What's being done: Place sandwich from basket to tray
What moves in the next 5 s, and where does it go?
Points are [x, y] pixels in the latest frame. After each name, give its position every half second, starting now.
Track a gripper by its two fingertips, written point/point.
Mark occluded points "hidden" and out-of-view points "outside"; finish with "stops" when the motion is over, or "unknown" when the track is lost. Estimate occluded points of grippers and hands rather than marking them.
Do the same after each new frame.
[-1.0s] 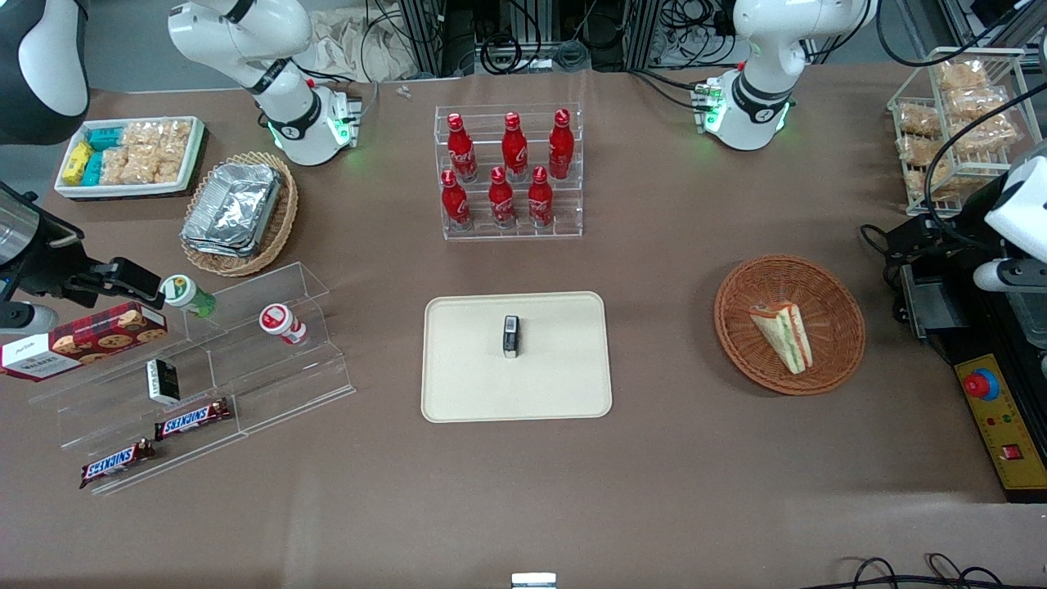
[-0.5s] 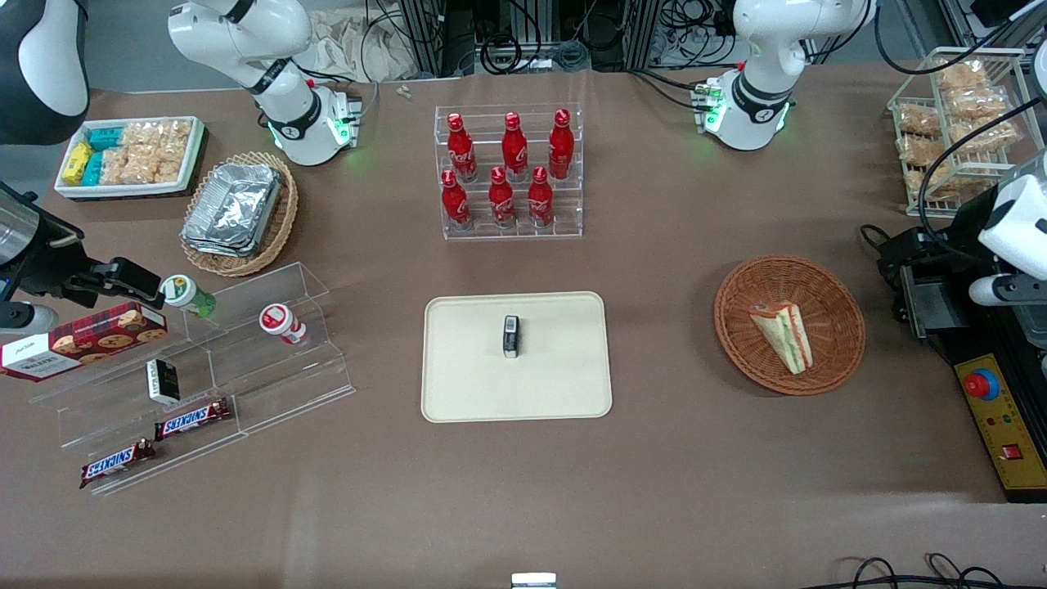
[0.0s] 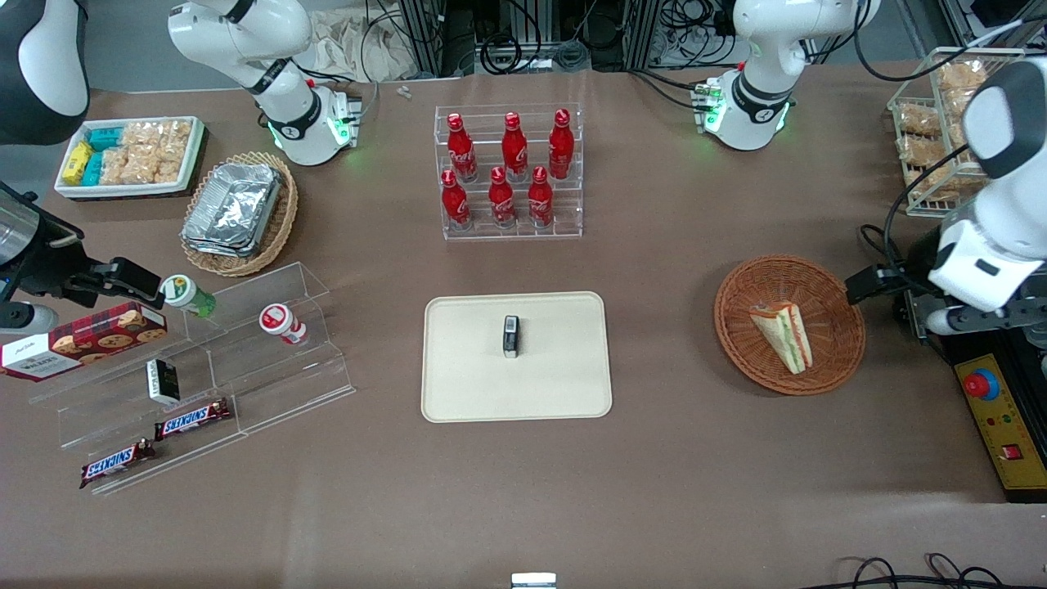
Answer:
wrapped triangular sandwich: [784, 335] [784, 335] [784, 335] [784, 335] [784, 335] [784, 335] [787, 345] [822, 313] [856, 282] [712, 313] [657, 344]
gripper: [852, 300]/[908, 292] [809, 314]/[854, 299] [795, 325]/[832, 303] [787, 338]/[819, 312] [774, 339]/[804, 313] [763, 340]/[792, 316] [774, 339]/[786, 329] [815, 310]/[823, 304] [854, 273]/[864, 267] [701, 305]/[712, 303] [658, 338]/[668, 337]

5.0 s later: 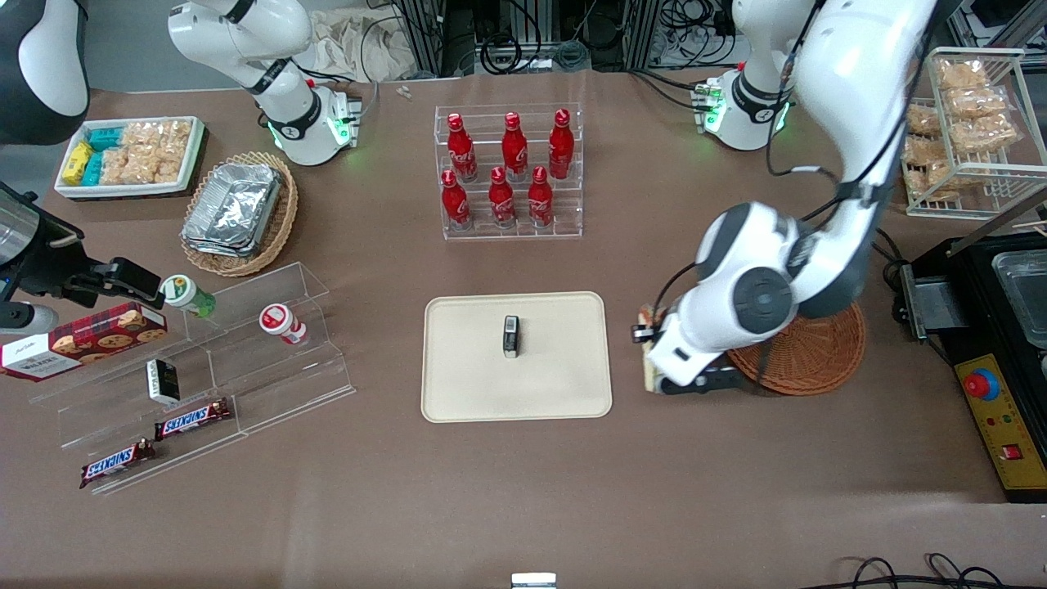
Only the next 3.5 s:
wrapped triangular sandwich: [653, 347] hidden hidden hidden [582, 363] stops
gripper: [650, 341]/[660, 340] [593, 356]/[602, 355] [571, 356]/[585, 354] [567, 364]/[611, 358] [649, 370]/[700, 352] [770, 342]/[825, 322] [841, 303]/[900, 293] [860, 285]/[926, 281]

